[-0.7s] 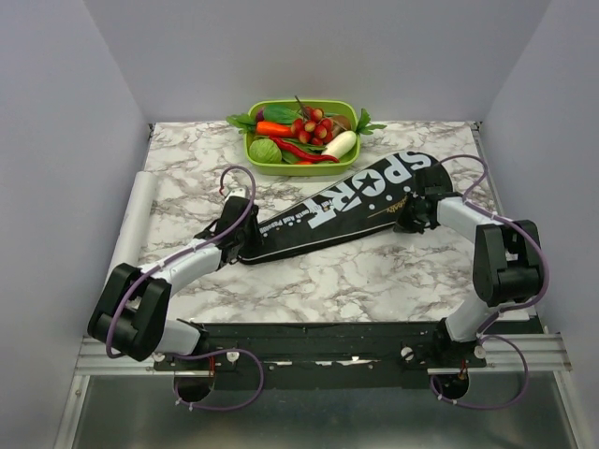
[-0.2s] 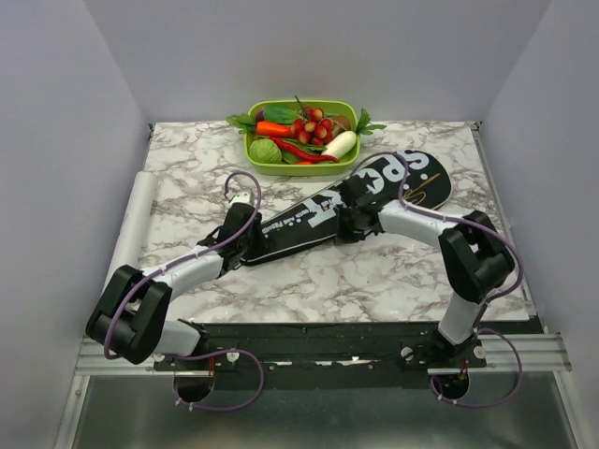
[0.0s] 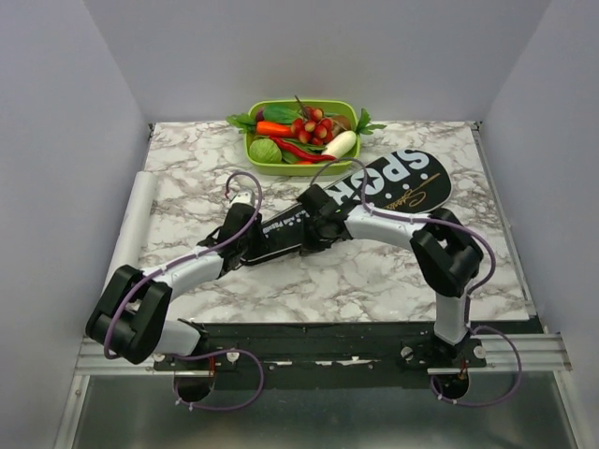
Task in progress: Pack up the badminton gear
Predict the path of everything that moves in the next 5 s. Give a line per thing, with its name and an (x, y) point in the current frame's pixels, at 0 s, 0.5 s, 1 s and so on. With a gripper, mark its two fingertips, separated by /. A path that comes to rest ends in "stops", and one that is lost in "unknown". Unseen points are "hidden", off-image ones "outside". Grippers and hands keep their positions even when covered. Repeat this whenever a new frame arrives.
black racket bag: (354, 204) (363, 207) (373, 208) (378, 208) (379, 209) (385, 208) (396, 223) (414, 261) (416, 271) (414, 275) (413, 277)
robot's left gripper: (260, 239)/(266, 238) (281, 250)/(289, 250) (267, 263)/(278, 263) (268, 269)/(279, 268) (271, 263)/(279, 263) (281, 261)/(288, 261) (286, 259)/(289, 259) (278, 263)/(281, 263) (278, 274)/(279, 274) (273, 272)/(273, 272) (273, 278)/(277, 279)
robot's right gripper: (300, 254)/(300, 254) (296, 267)/(296, 267) (339, 266)/(339, 266) (344, 271)/(344, 271) (344, 272)/(344, 272) (342, 271)/(342, 271) (310, 283)/(310, 283) (286, 298)/(286, 298) (281, 294)/(281, 294) (273, 291)/(273, 291) (276, 272)/(290, 270)

